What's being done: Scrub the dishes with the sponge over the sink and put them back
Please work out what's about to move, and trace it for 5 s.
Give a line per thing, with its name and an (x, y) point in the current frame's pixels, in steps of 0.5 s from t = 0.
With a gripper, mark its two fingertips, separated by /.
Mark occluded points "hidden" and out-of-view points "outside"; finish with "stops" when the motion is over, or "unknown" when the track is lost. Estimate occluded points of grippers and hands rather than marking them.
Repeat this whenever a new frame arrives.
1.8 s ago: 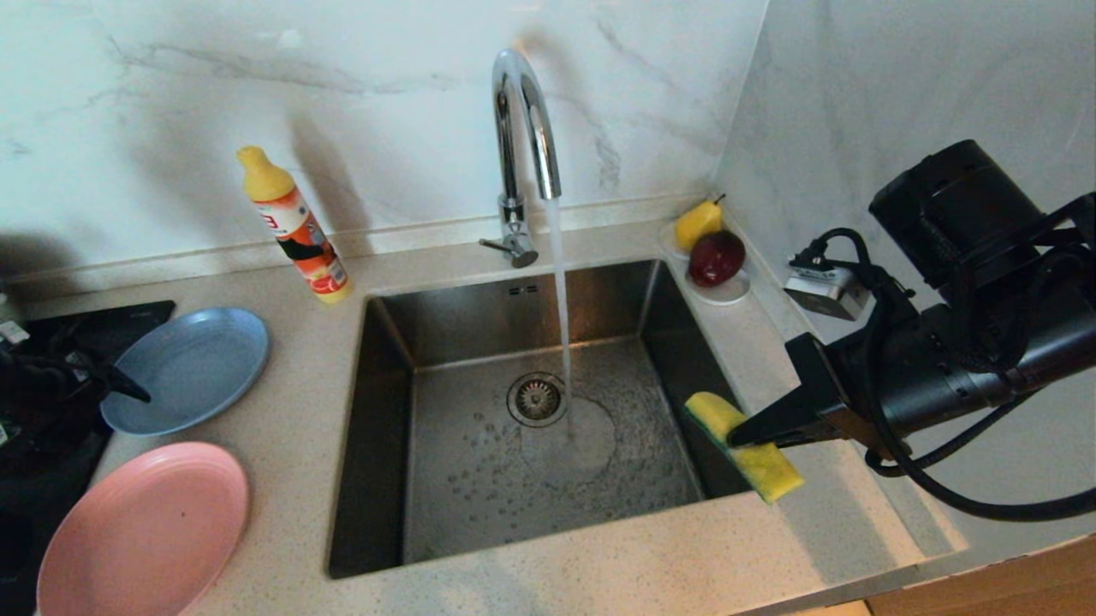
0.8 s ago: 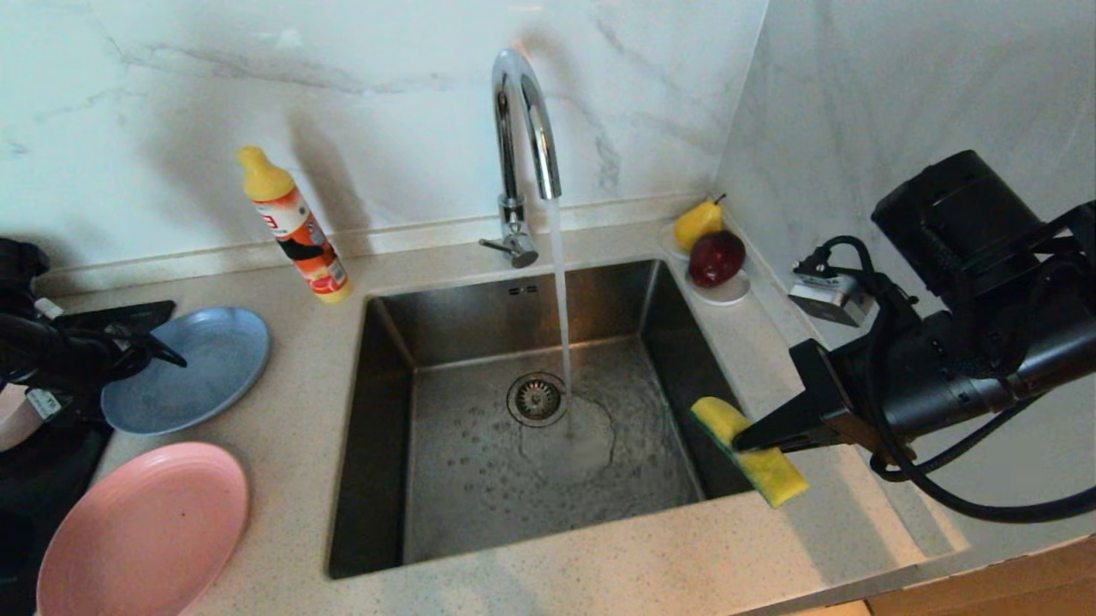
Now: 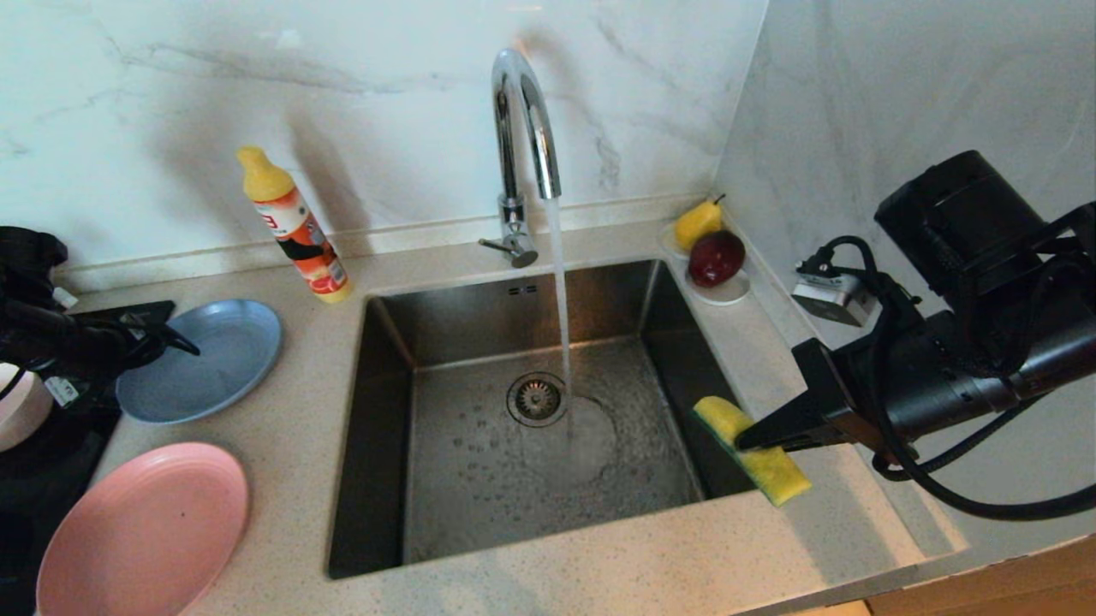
blue plate: (199, 361) (199, 361) (201, 360) (215, 349) (207, 349) (159, 333) (103, 307) (45, 236) (19, 134) (138, 175) (296, 281)
yellow and green sponge: (752, 450) (752, 454) (756, 455) (759, 455) (762, 457) (762, 457) (763, 457) (767, 457) (770, 458) stops
robot's left gripper: (122, 408)/(191, 352) (114, 424)/(188, 369) (125, 416)/(191, 367) (155, 395)/(163, 388) (138, 396)/(140, 395) (80, 385)/(81, 384) outside outside outside outside (180, 281)/(182, 280)
robot's right gripper: (747, 444)/(749, 444) (749, 446)/(750, 447) (753, 447)/(754, 448) (755, 446)/(757, 447) (759, 448)/(760, 449) (759, 447)/(761, 448) (759, 450)/(760, 451) (762, 449)/(763, 449) (765, 450)/(766, 451) stops

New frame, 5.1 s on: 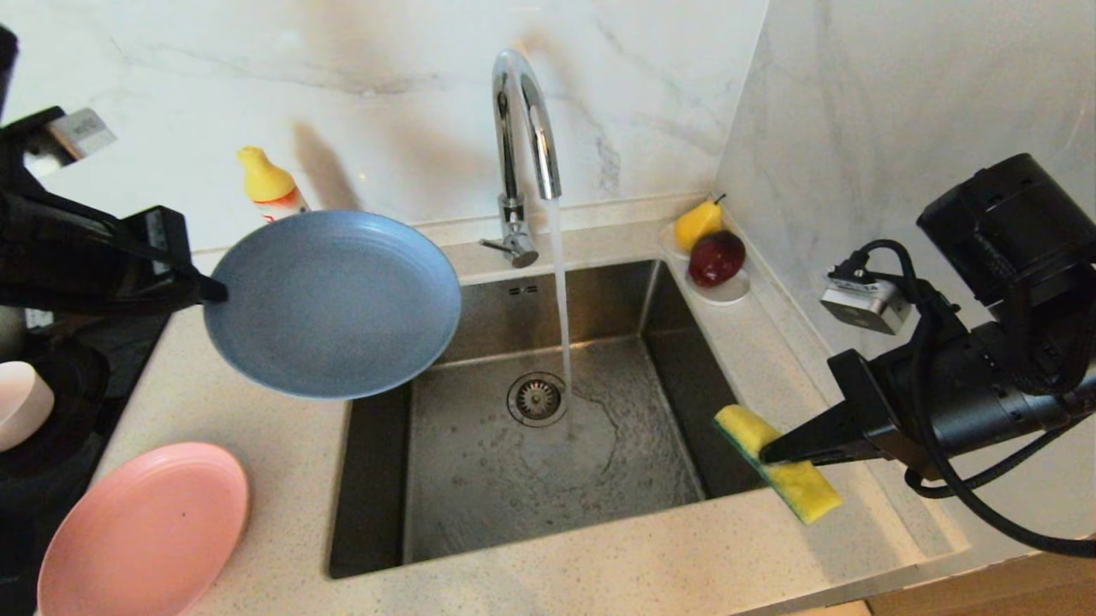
blue plate: (332, 305) (448, 329) (509, 339) (540, 357) (559, 374) (524, 369) (447, 334) (394, 325) (389, 363) (391, 374) (392, 362)
yellow and green sponge: (776, 464) (773, 467) (764, 460) (765, 466) (766, 470) (767, 471) (757, 473) (747, 479) (743, 487) stops
robot's left gripper: (220, 298)/(222, 297) (351, 321)/(352, 320) (420, 328)/(422, 328) (460, 338)/(461, 338) (484, 361)/(485, 361) (458, 359)/(459, 359) (356, 323)/(357, 323) (291, 308)/(292, 308) (296, 344)/(297, 344) (307, 349)/(309, 350) (308, 333)/(309, 333)
robot's right gripper: (772, 456)/(773, 457) (768, 459)/(770, 460) (760, 454)/(761, 454) (762, 460)/(763, 461) (762, 461)/(763, 462) (766, 463)/(767, 463) (751, 462)/(752, 463) (743, 473)/(745, 474) (740, 482)/(741, 482) stops

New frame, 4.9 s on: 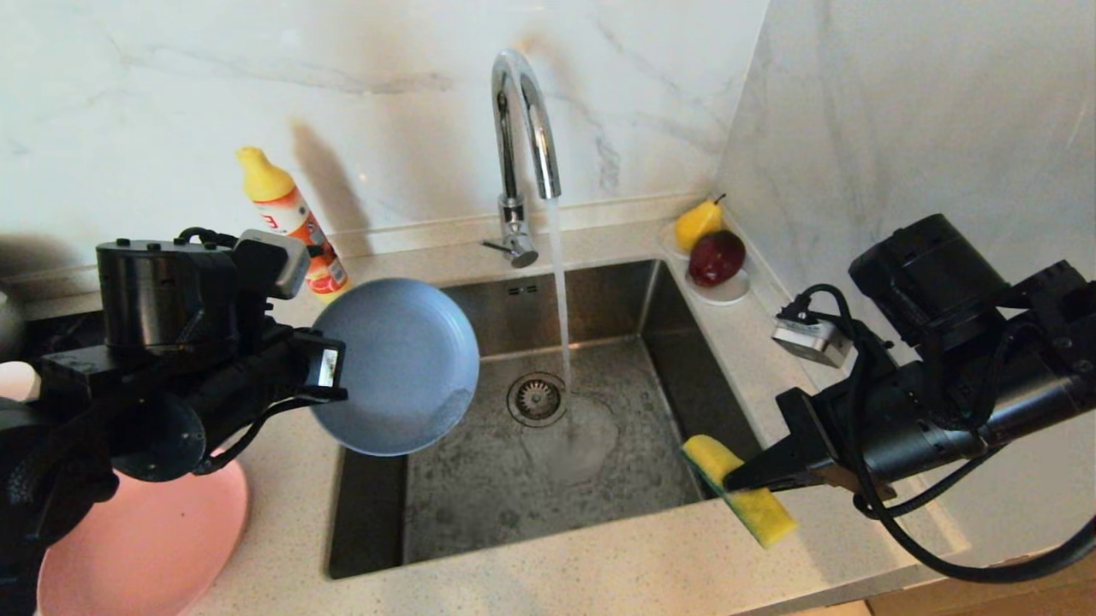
blue plate: (392, 366) (393, 353) (408, 396) (437, 463) (465, 471) (490, 482) (499, 504) (508, 526) (505, 539) (504, 545) (502, 548)
yellow and green sponge: (738, 491) (741, 489) (735, 519) (720, 575) (630, 597) (556, 610) (544, 586) (532, 563) (533, 539) (547, 504) (522, 538)
robot's left gripper: (309, 336)/(310, 336) (297, 326)/(299, 326) (304, 375)/(305, 375) (328, 431)/(329, 431) (359, 434)/(361, 434) (377, 438)/(379, 438) (395, 461)/(397, 462) (396, 485)/(397, 485) (394, 498)/(395, 498) (389, 504)/(390, 504) (387, 512)/(389, 513)
robot's right gripper: (735, 483)/(737, 484) (736, 478)/(737, 478) (731, 509)/(732, 509) (711, 560)/(712, 560) (615, 605)/(617, 605) outside (525, 604)/(527, 604) (525, 557)/(528, 557) (537, 524)/(539, 524) (551, 485)/(553, 485) (534, 482)/(536, 482)

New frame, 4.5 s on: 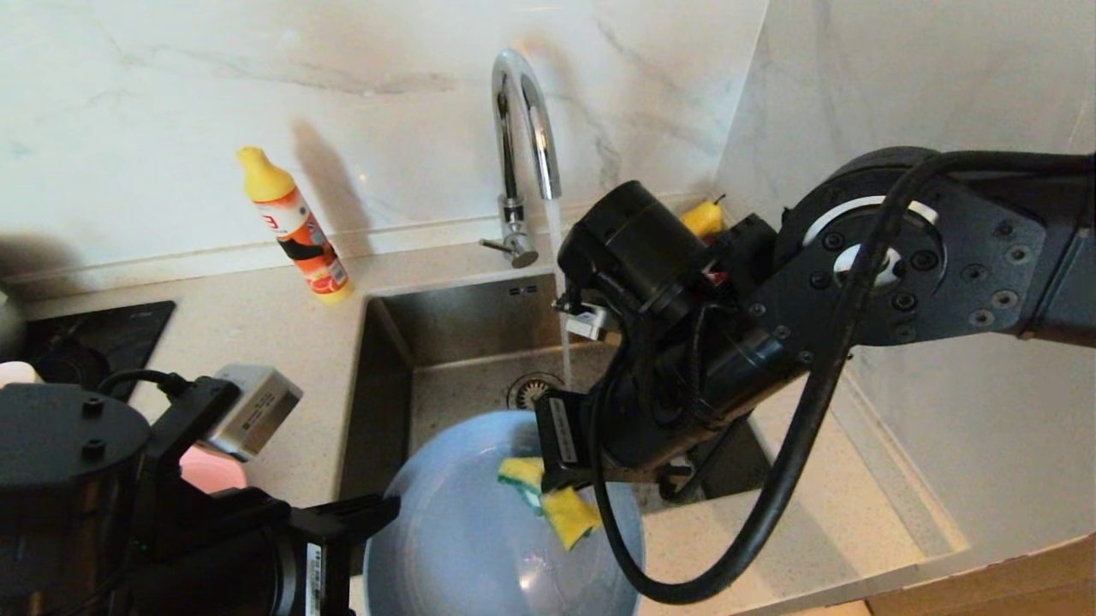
blue plate: (504, 546) (502, 548) (501, 551) (500, 548) (500, 536) (500, 524) (498, 519) (496, 523) stops
yellow and green sponge: (548, 501) (520, 541) (493, 581) (487, 609) (527, 612) (562, 608) (574, 574) (554, 534) (525, 522) (495, 552) (491, 587)
robot's left gripper: (389, 504)/(390, 505) (387, 512)/(389, 513) (387, 514)/(388, 514) (385, 506)/(386, 507) (385, 495)/(386, 495) (383, 483)/(384, 483) (381, 483)/(382, 483) (377, 486)/(378, 486) stops
robot's right gripper: (552, 482)/(554, 483) (530, 485)/(532, 485) (473, 561)/(475, 560) outside outside outside (574, 573)/(576, 573) (550, 520)/(552, 520) (519, 512)/(521, 512) (493, 540)/(496, 540) (462, 602)/(464, 602)

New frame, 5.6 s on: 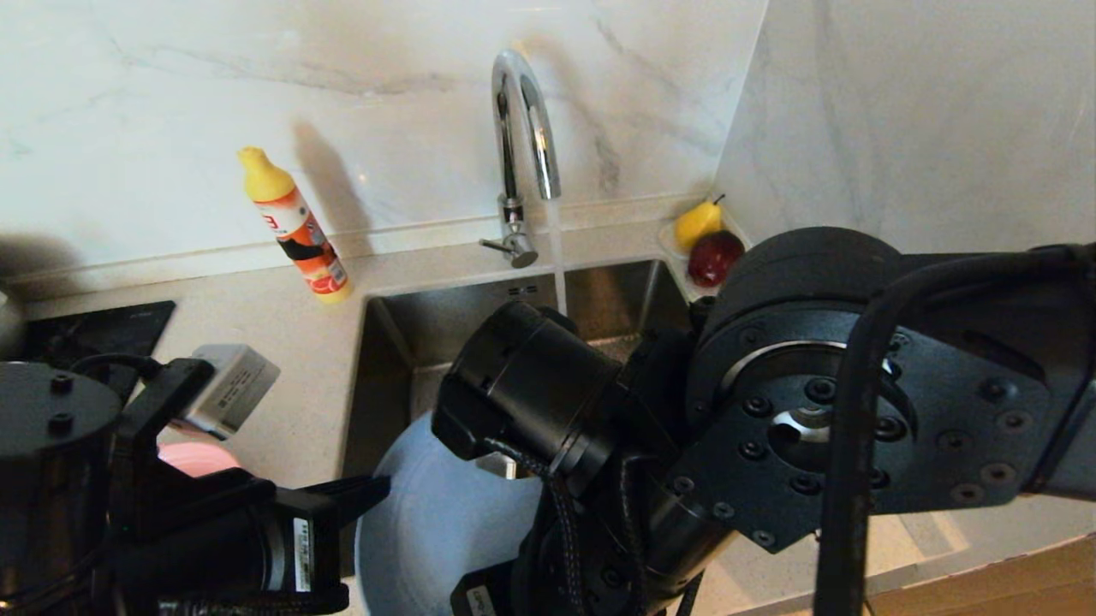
blue plate: (497, 525) (492, 515) (490, 511) (492, 519) (493, 527) (495, 522) (495, 514) (489, 493) (502, 445) (540, 390) (562, 375)
yellow and green sponge: hidden hidden (560, 565) (531, 552) (502, 539) (499, 582) (519, 607) (604, 571) (666, 440) (745, 439) (774, 456)
robot's left gripper: (379, 484)/(380, 484) (370, 477)/(372, 478) (372, 477)/(373, 477) (375, 480)/(376, 480) (376, 489)/(378, 490) (378, 487)/(379, 488) (377, 479)/(378, 480) (370, 467)/(371, 467) (393, 426)/(394, 426) (452, 376)/(453, 376) (483, 363)/(484, 363)
robot's right gripper: outside (556, 602)/(559, 601) (574, 541)/(577, 540) (545, 498)/(547, 498) (495, 527)/(497, 526) (470, 589)/(472, 589) outside (605, 568)/(607, 567) (657, 421)/(659, 422) (737, 426)/(738, 426) (765, 445)/(766, 445)

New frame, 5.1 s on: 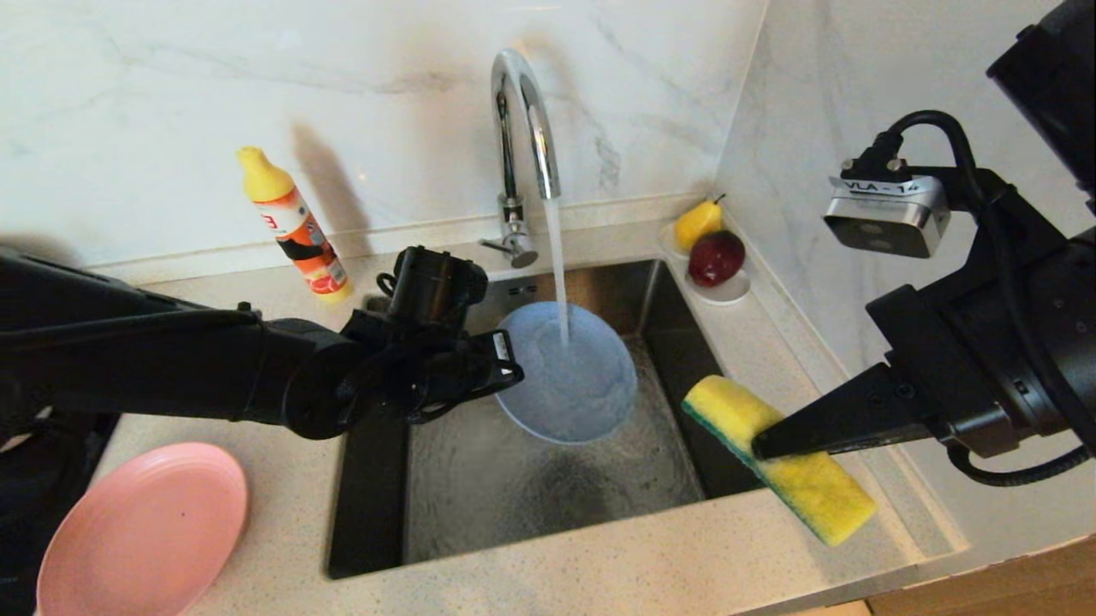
blue plate: (565, 373) (552, 379) (476, 381) (383, 357) (343, 347) (331, 343) (359, 397) (379, 425) (359, 419) (285, 401) (231, 383)
yellow and green sponge: (778, 459) (778, 463) (763, 468) (749, 473) (742, 475) (735, 480) (736, 485) (738, 483) (750, 490) (757, 484) (750, 479)
robot's left gripper: (486, 361)/(487, 360) (490, 370)/(490, 370) (397, 361)/(398, 361) (281, 334)/(283, 334) (239, 331)/(240, 331) (211, 317)/(212, 317) (257, 378)/(258, 378) (277, 412)/(278, 412) (258, 422)/(259, 421) (176, 419)/(178, 418) (113, 409)/(114, 408)
robot's right gripper: (766, 446)/(767, 446) (768, 448)/(769, 448) (754, 458)/(755, 458) (739, 461)/(741, 461) (734, 464)/(736, 464) (728, 465)/(729, 465) (730, 472)/(732, 472) (731, 474)/(733, 474) (744, 480)/(746, 481) (752, 475)/(754, 475) (740, 470)/(741, 471)

